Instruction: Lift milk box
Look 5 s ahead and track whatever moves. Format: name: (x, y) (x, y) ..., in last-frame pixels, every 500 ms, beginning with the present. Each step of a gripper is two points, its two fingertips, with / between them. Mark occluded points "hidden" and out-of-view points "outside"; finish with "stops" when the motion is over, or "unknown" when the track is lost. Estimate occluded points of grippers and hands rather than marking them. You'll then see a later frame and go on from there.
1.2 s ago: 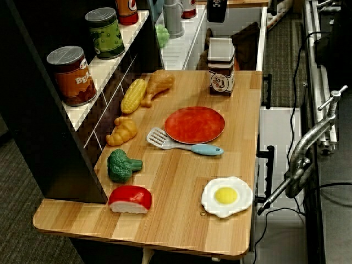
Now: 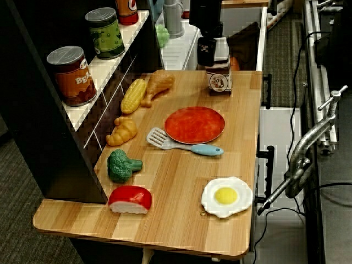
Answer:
brown and white milk carton: (218, 66) (214, 68) (212, 65) (212, 53) (212, 41) (211, 28) (209, 19) (208, 9) (207, 3) stops
black robot gripper: (206, 65)/(213, 46) (201, 67)/(208, 50) (197, 65)/(204, 48) (197, 54)/(204, 38) (197, 43)/(203, 27) (195, 31)/(202, 15) outside outside outside outside outside

